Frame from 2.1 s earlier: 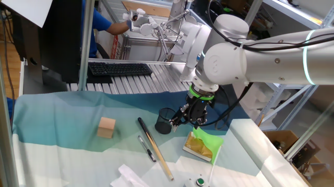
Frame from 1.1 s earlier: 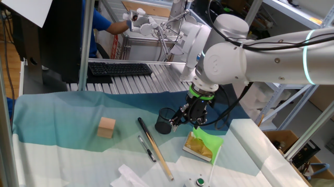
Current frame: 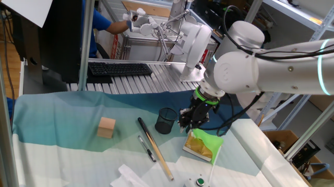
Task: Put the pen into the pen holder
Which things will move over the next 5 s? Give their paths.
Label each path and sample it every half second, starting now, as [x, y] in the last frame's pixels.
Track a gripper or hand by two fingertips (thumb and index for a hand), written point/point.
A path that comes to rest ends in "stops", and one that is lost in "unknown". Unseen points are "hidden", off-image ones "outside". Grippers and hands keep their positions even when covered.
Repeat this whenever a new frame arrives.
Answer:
gloved human hand: [135, 18]/[138, 15] [135, 18]/[138, 15] [133, 17]/[137, 14] [129, 15]/[133, 12] [128, 15]/[131, 12] [126, 17]/[130, 14] [124, 20]/[127, 17] [122, 22]/[126, 19] [122, 23]/[126, 20] [123, 23]/[127, 20] [127, 16]/[131, 13]
gripper: [180, 132]/[186, 133] [182, 133]/[182, 133] [180, 132]/[180, 132] [171, 127]/[171, 127] [167, 125]/[167, 125] [161, 128]/[161, 128] [156, 132]/[156, 132] [154, 135]/[154, 135] [154, 136]/[154, 136] [155, 143]/[155, 143] [155, 143]/[155, 143]

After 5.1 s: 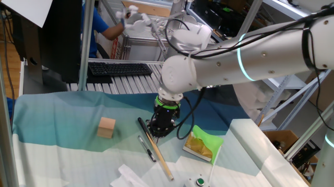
gloved human hand: [128, 15]/[132, 12] [138, 14]/[142, 10] [142, 16]/[146, 13] [141, 17]/[145, 14] [140, 18]/[144, 15] [139, 19]/[143, 16] [140, 21]/[144, 18] stops
gripper: [155, 143]/[155, 143] [155, 143]/[155, 143] [155, 144]/[155, 144] [154, 144]/[154, 144] [151, 144]/[151, 144] [149, 146]/[149, 146] [151, 147]/[151, 147] [150, 149]/[152, 149] [146, 150]/[154, 149] [148, 152]/[152, 151] [148, 153]/[152, 152]

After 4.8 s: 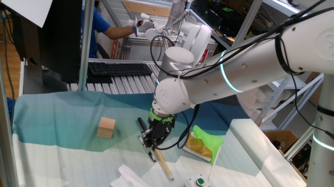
black and clear pen: [147, 149] [147, 149] [147, 149] [147, 149] [147, 149] [147, 149] [148, 149] [148, 149] [149, 148] [150, 144] [152, 140]

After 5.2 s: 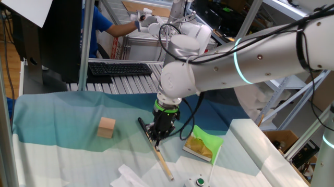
black and clear pen: [153, 138] [154, 134] [155, 129] [156, 125] [159, 120] [162, 117] [166, 113] [169, 112] [171, 111] stops
gloved human hand: [142, 18]/[146, 15] [143, 16]/[147, 13] [143, 14]/[147, 11] [144, 12]/[148, 9] [145, 10]/[149, 7] [147, 9]/[150, 6] [148, 8]/[152, 5] stops
gripper: [154, 147]/[156, 146] [156, 141]/[158, 141] [157, 139]/[159, 139] [158, 133]/[160, 133] [161, 129]/[163, 129] [163, 126]/[165, 126] [167, 122]/[169, 122] [170, 120]/[172, 120] stops

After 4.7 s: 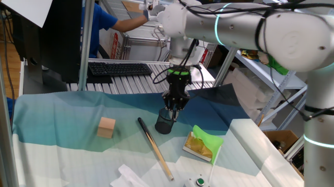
black and clear pen: [172, 111] [172, 112] [173, 113] [172, 114] [172, 115] [171, 115] [170, 116] stops

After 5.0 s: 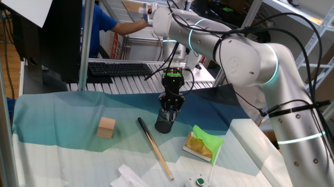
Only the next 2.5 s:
gripper: [169, 122]/[171, 122] [167, 123]/[174, 123] [167, 119]/[182, 119] [172, 122]/[183, 122] [175, 121]/[176, 121] [174, 122]/[174, 122]

